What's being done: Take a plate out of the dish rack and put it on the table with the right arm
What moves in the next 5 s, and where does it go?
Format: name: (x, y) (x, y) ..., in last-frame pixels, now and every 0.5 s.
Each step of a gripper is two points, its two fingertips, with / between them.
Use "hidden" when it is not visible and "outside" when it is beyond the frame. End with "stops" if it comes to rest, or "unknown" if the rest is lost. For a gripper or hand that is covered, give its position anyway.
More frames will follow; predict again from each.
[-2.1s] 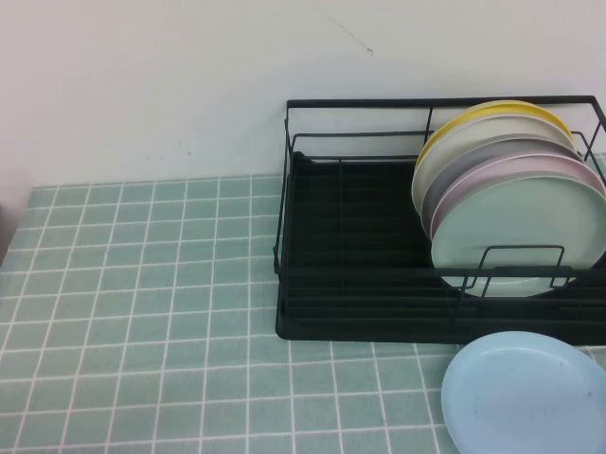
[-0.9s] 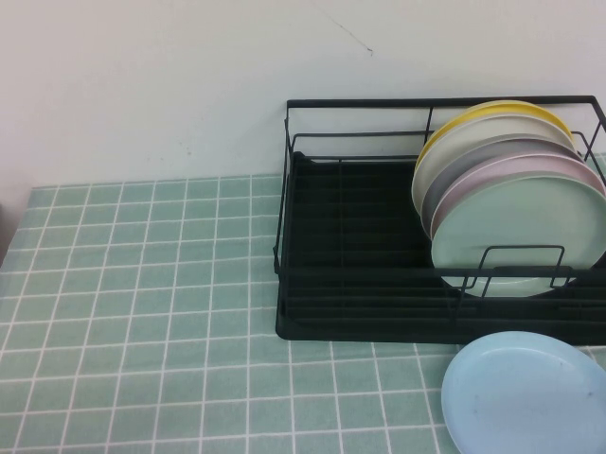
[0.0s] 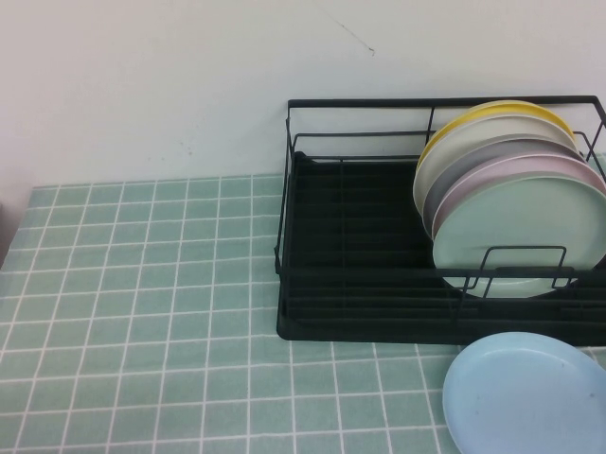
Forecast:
pale green plate: (520, 236) (520, 236) (520, 236) (520, 236) (520, 235) (526, 220) (549, 194) (568, 298) (531, 377) (532, 381) (531, 390)
right gripper: outside outside (578, 197)/(594, 158) (558, 201)/(568, 160) (552, 197)/(560, 163) (558, 173)/(565, 157) (600, 131)/(604, 121) outside outside (601, 381)/(604, 394) (597, 381)/(603, 395)

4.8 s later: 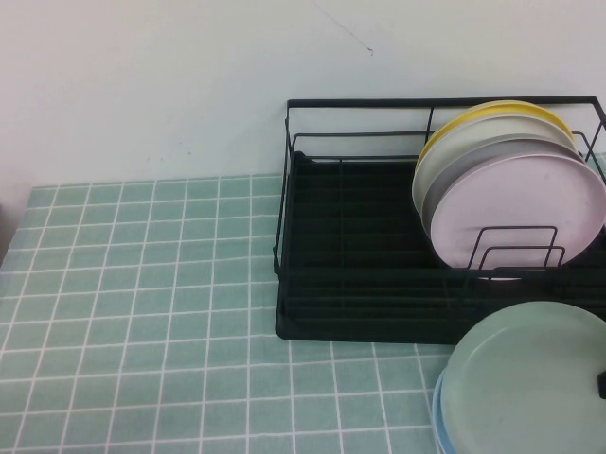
pale green plate: (534, 385) (526, 397) (522, 405) stops

